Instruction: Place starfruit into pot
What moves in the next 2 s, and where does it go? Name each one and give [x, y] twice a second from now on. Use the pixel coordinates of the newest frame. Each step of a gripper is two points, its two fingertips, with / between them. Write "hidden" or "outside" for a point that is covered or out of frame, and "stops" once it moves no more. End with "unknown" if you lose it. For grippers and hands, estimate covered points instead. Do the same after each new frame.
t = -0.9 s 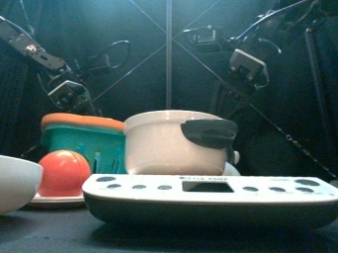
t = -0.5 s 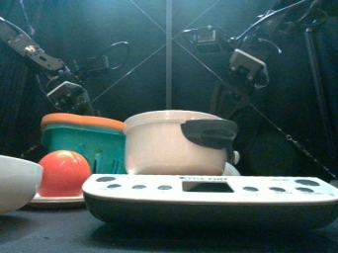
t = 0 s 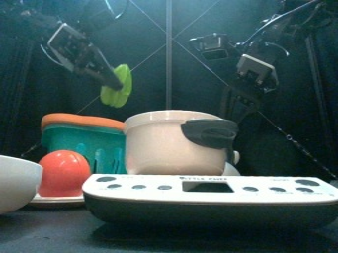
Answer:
green starfruit: [116, 86] [152, 68] [182, 96] [185, 120] hidden
left gripper: [121, 87]/[116, 89] [159, 66]/[151, 70] [194, 95]/[182, 101] [186, 120]/[176, 123] [195, 101]/[168, 118]
right gripper: [222, 135]/[226, 136] [226, 125]/[230, 127] [265, 96]/[268, 98] [287, 114]/[292, 116] [290, 123]/[295, 125]

